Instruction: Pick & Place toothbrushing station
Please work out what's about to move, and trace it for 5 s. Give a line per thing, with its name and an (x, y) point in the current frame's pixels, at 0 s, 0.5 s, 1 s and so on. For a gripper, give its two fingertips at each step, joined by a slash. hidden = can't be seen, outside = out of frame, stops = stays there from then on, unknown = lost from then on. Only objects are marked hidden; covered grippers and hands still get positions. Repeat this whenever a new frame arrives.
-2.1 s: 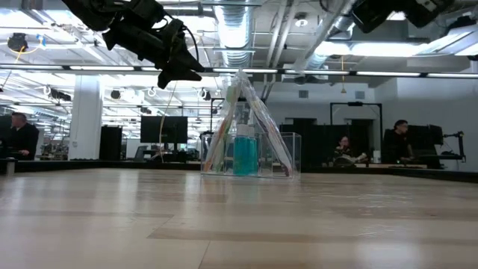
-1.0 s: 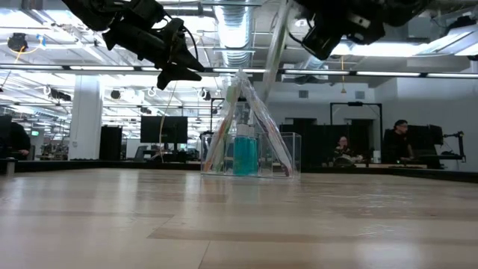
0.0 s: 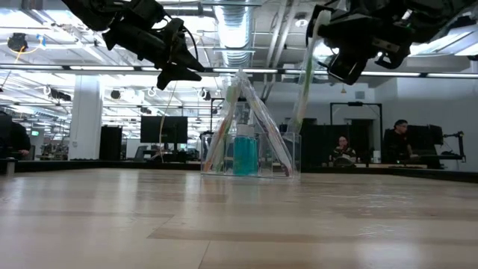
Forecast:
wrapped light green toothbrush: (308, 75) (295, 85) (285, 96) (283, 114) (283, 122) (289, 123) (293, 124) stops
robot's left gripper: (202, 78)/(204, 71) (202, 78)/(204, 70) (202, 78)/(204, 70) (202, 79)/(204, 71) (202, 78)/(204, 71) (202, 79)/(204, 71) (202, 79)/(204, 71) (200, 69)/(201, 57) (116, 90)/(123, 78) (32, 79)/(72, 64) outside
robot's right gripper: (316, 30)/(316, 30) (311, 34)/(311, 34) (286, 57)/(286, 57) (285, 83)/(285, 83) (281, 80)/(288, 86) (285, 70)/(308, 84) outside outside outside outside outside

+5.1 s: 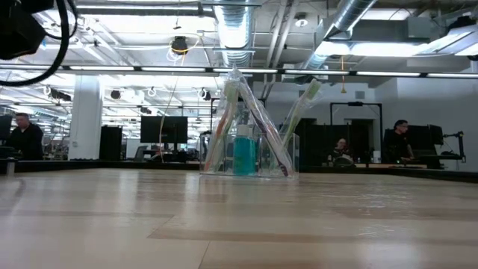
small white toothpaste tube: hidden hidden hidden hidden hidden hidden hidden hidden hidden (179, 49) (214, 61)
robot's left gripper: outside outside outside outside outside outside outside outside outside (180, 55)/(181, 54) (215, 58)/(216, 57)

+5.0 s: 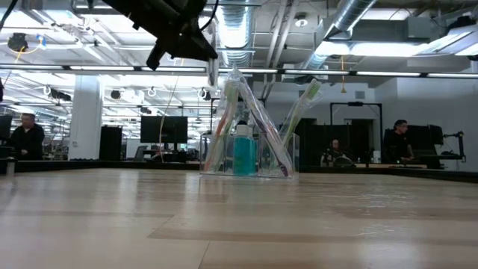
small white toothpaste tube: (214, 61) (207, 80) (206, 97) (210, 113) (214, 128) (214, 134) (216, 133) (218, 146) stops
robot's left gripper: (215, 58)/(216, 57) (210, 81)/(210, 81) (212, 100)/(212, 100) (222, 124)/(222, 123) (225, 126)/(227, 125) (222, 135)/(225, 133) (222, 136)/(227, 131) (221, 137)/(229, 130) (221, 138)/(231, 127) (221, 138)/(232, 127) (213, 130)/(224, 121)

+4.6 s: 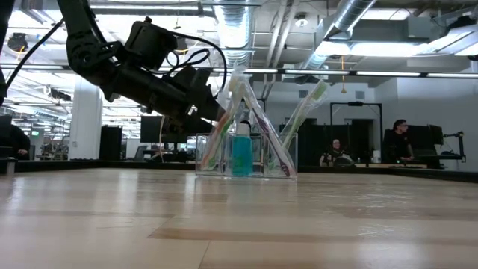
robot's left gripper: (221, 139)/(231, 128) (207, 125)/(218, 116) (198, 121)/(210, 109) (200, 42)/(202, 16) outside outside outside outside outside outside outside

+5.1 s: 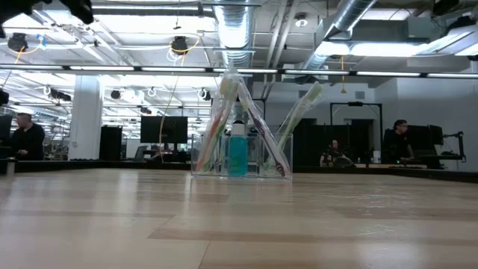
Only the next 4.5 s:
robot's left gripper: outside (113, 6)/outside (118, 16)/outside (125, 40)/(112, 25) (133, 52)/(127, 38) stops
robot's right gripper: outside outside (420, 7)/(391, 32) (410, 37)/(385, 59) stops

